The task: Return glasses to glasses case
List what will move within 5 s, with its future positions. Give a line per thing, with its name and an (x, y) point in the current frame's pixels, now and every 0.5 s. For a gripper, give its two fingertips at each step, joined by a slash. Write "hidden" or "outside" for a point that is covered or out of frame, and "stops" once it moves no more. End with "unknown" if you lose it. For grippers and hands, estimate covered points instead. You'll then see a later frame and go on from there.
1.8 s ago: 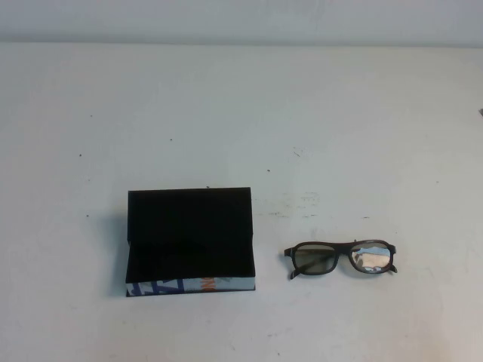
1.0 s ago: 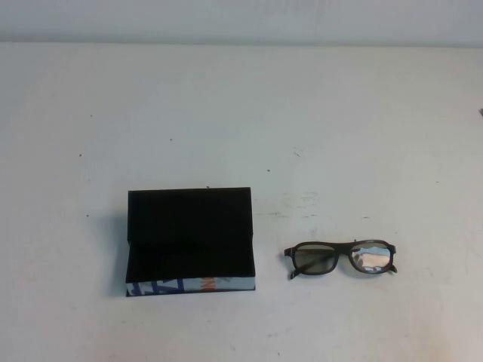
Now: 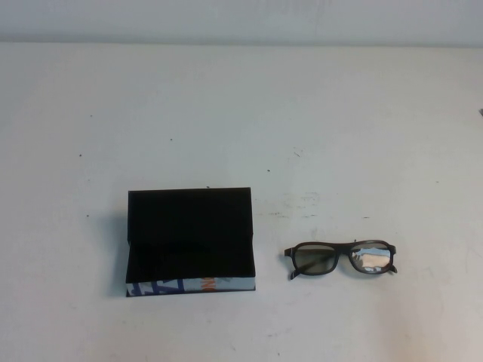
dark-framed glasses: (341, 258) (341, 258) (341, 258) (341, 258) (341, 258) (341, 258) (341, 257) (340, 257) (350, 265) (249, 249) (198, 252)
robot's right gripper: outside outside (409, 275)/(409, 275) (357, 262)/(357, 254) (354, 256)/(353, 230) (346, 258)/(343, 233) (343, 262)/(338, 238) (346, 265)/(342, 247) (348, 270)/(347, 266) (249, 239)/(248, 234) (188, 246)/(187, 242)

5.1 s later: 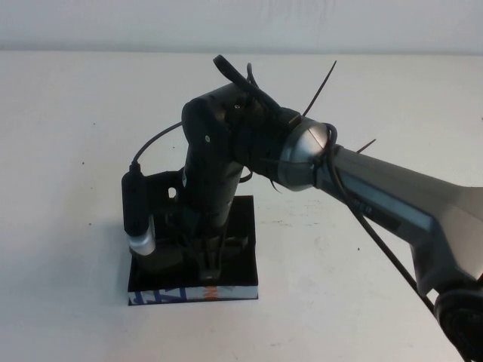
dark-framed glasses: (192, 254) (194, 256) (195, 257) (195, 255) (193, 256) (194, 262) (196, 265) (195, 260) (194, 256) stops
black glasses case: (192, 250) (192, 249) (193, 248) (194, 247) (194, 247) (194, 247) (194, 247) (193, 241) (192, 237) stops
robot's left gripper: outside outside outside outside outside outside outside outside outside outside (30, 288)/(30, 288)
robot's right gripper: (189, 248)/(188, 244) (193, 257)/(192, 253) (194, 256)/(195, 251) (185, 248)/(185, 243) (187, 251)/(188, 247) (190, 261)/(191, 257) (189, 265)/(192, 246) (181, 211)/(188, 195) (229, 175)/(229, 175) (221, 182)/(221, 182) (232, 177)/(232, 177)

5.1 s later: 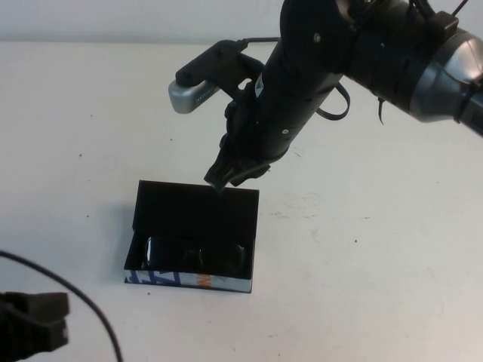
black glasses case: (192, 237) (192, 237) (194, 239) (194, 239) (194, 239) (193, 241) (188, 255) (187, 262) stops
robot's left gripper: (72, 296)/(72, 296) (177, 299)/(177, 299) (200, 306)/(200, 306) (200, 305)/(200, 305) (199, 305)/(199, 305) (199, 305)/(199, 305) (199, 305)/(199, 305) (198, 305)/(198, 305) (200, 305)/(200, 305) (147, 229)/(147, 229) outside
robot's right gripper: (232, 176)/(232, 176) (230, 166)/(230, 166) (216, 152)/(216, 151) (214, 178)/(214, 178) (207, 169)/(207, 169) (204, 183)/(204, 183) (178, 212)/(178, 212) (184, 261)/(185, 261) (193, 255)/(193, 255) (207, 177)/(207, 176) (448, 309)/(449, 309)

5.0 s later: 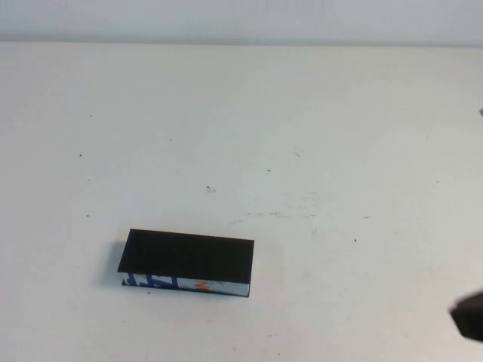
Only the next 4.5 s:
robot's right gripper: (448, 309)/(449, 309) outside outside outside outside outside stops

